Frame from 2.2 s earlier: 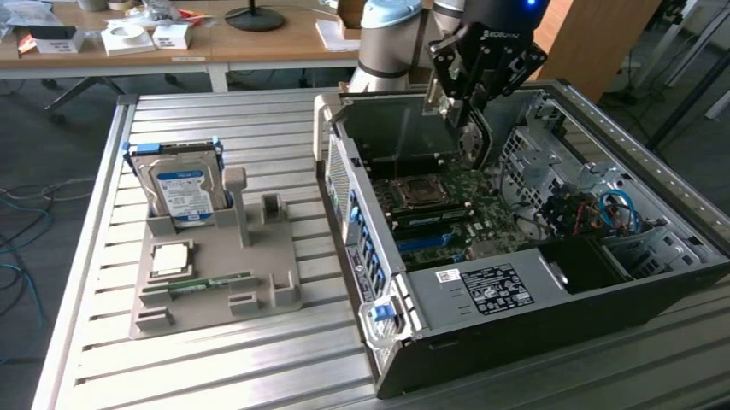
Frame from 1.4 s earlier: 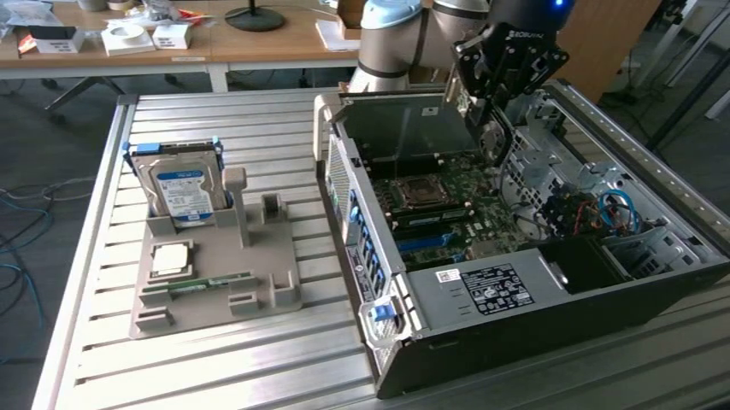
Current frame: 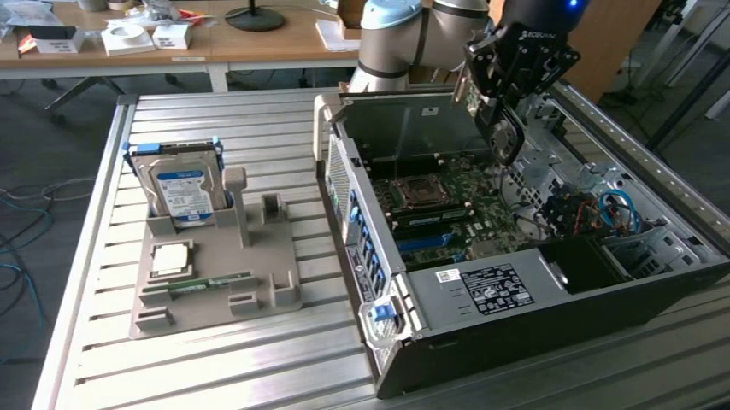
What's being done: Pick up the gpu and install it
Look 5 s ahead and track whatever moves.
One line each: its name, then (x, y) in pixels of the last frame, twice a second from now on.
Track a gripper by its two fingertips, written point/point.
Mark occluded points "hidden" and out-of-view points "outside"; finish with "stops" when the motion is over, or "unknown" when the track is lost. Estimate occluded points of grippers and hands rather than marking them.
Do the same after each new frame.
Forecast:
graphics card: (490, 113) (494, 113) (500, 112) (509, 112) (511, 112) (513, 112) stops
gripper: (501, 117)/(489, 117) (503, 116)/(491, 117) (512, 115)/(500, 116) (521, 115)/(509, 115) (526, 114)/(515, 115) stops

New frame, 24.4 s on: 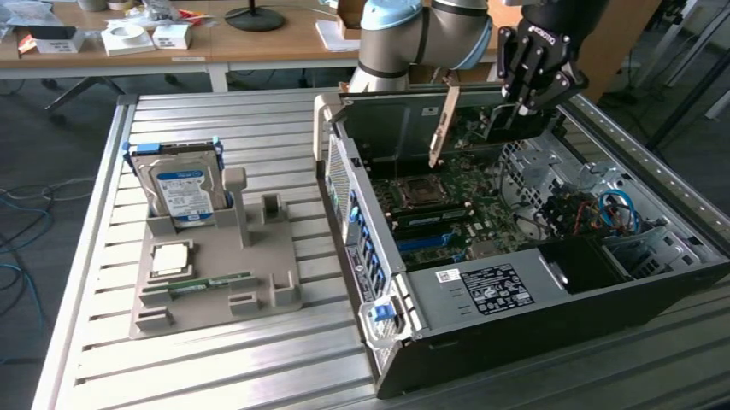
graphics card: (494, 121) (493, 121) (492, 122) (491, 124) (490, 127) (489, 129) (488, 130) stops
gripper: (506, 116)/(513, 123) (506, 116)/(513, 124) (506, 117)/(512, 125) (504, 120)/(511, 128) (503, 123)/(510, 131) (502, 126)/(509, 134) (501, 128)/(508, 136) stops

